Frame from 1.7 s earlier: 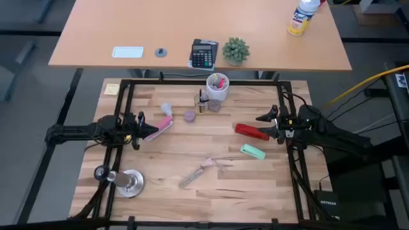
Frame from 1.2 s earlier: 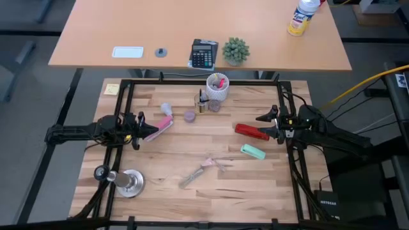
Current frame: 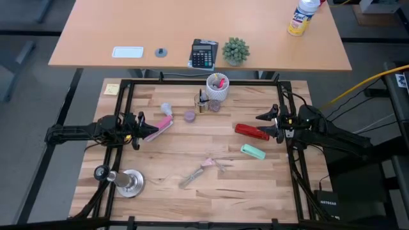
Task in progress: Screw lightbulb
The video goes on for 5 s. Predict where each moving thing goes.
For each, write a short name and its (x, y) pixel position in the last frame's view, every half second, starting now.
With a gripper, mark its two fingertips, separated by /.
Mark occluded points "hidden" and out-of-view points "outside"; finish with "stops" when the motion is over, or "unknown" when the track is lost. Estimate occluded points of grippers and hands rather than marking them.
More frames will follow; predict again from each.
robot's left gripper: (159, 130)/(159, 130) (159, 130)/(159, 130) (159, 130)/(159, 130) (159, 130)/(159, 130) (159, 130)/(159, 130) (148, 125)/(148, 125) (119, 133)/(119, 134) (104, 151)/(104, 151) stops
robot's right gripper: (257, 127)/(256, 118) (249, 118)/(250, 110) (242, 122)/(244, 115) stops

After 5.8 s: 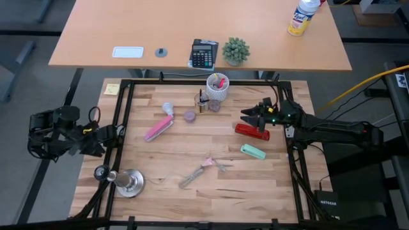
robot's left gripper: (105, 153)/(103, 156) (106, 152)/(101, 158) (106, 152)/(100, 159) (107, 154)/(100, 160) (108, 156)/(102, 162) (105, 158)/(98, 164) (106, 153)/(99, 160) (107, 158)/(101, 164) (110, 158)/(103, 164) (98, 162)/(91, 170) (84, 167)/(74, 173)
robot's right gripper: (240, 117)/(241, 112) (242, 107)/(243, 103) (244, 102)/(245, 99) (243, 102)/(245, 99) (241, 105)/(242, 102) (235, 116)/(237, 112) (236, 122)/(238, 116) (231, 127)/(233, 121) (224, 130)/(226, 123) (218, 129)/(220, 119) (218, 129)/(220, 119)

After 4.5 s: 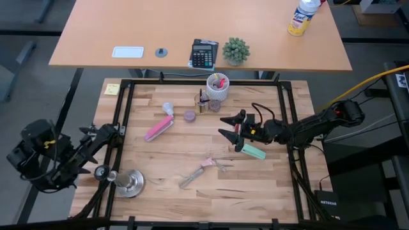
robot's left gripper: (98, 162)/(91, 170) (84, 167)/(74, 173) (84, 141)/(75, 147) (56, 175)/(42, 180) outside outside (77, 149)/(67, 152) (83, 141)/(77, 145) (96, 154)/(91, 157) (93, 153)/(86, 158) (95, 143)/(90, 150)

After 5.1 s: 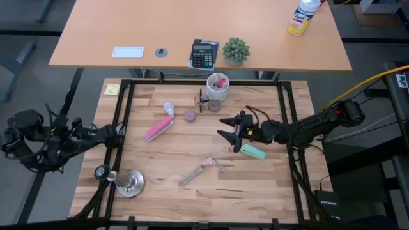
robot's left gripper: (96, 138)/(93, 144) (94, 117)/(93, 125) (98, 104)/(95, 111) (106, 103)/(101, 110) (114, 106)/(109, 113) (114, 115)/(107, 122) (115, 133)/(107, 138) (111, 139)/(103, 143) (108, 149)/(100, 154) (108, 151)/(101, 155) (110, 160)/(104, 163)
robot's right gripper: (217, 131)/(219, 121) (219, 138)/(222, 128) stops

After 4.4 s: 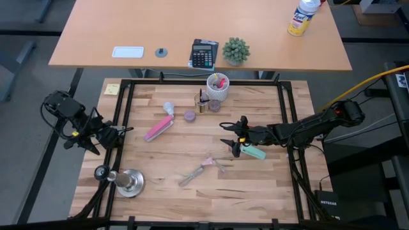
robot's left gripper: (109, 151)/(101, 155) (112, 155)/(106, 160) (108, 162)/(102, 165) (112, 163)/(104, 166) (111, 165)/(103, 168) (111, 165)/(102, 168) (117, 171)/(108, 175) (113, 174)/(104, 177) (118, 174)/(109, 178) (122, 176)/(112, 180) (122, 175)/(119, 177)

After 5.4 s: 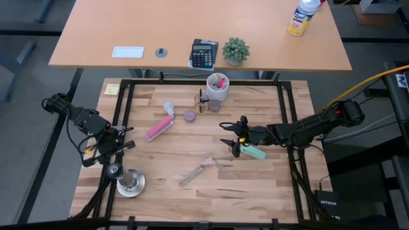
silver lamp base with black socket: (127, 180) (132, 176) (155, 154) (176, 149) (192, 148) (201, 149) stops
bundled clear lamp cord with pink tag: (201, 171) (210, 166) (217, 142) (219, 131) (225, 130) stops
robot's left gripper: (122, 174)/(118, 176) (123, 168)/(120, 170) (145, 148)/(143, 151) (171, 143)/(170, 146) (190, 139)/(188, 143) (201, 140)/(199, 143) (201, 139)/(200, 143) (202, 135)/(198, 144) (182, 117)/(179, 129) (163, 86)/(167, 97) (156, 70)/(163, 78)

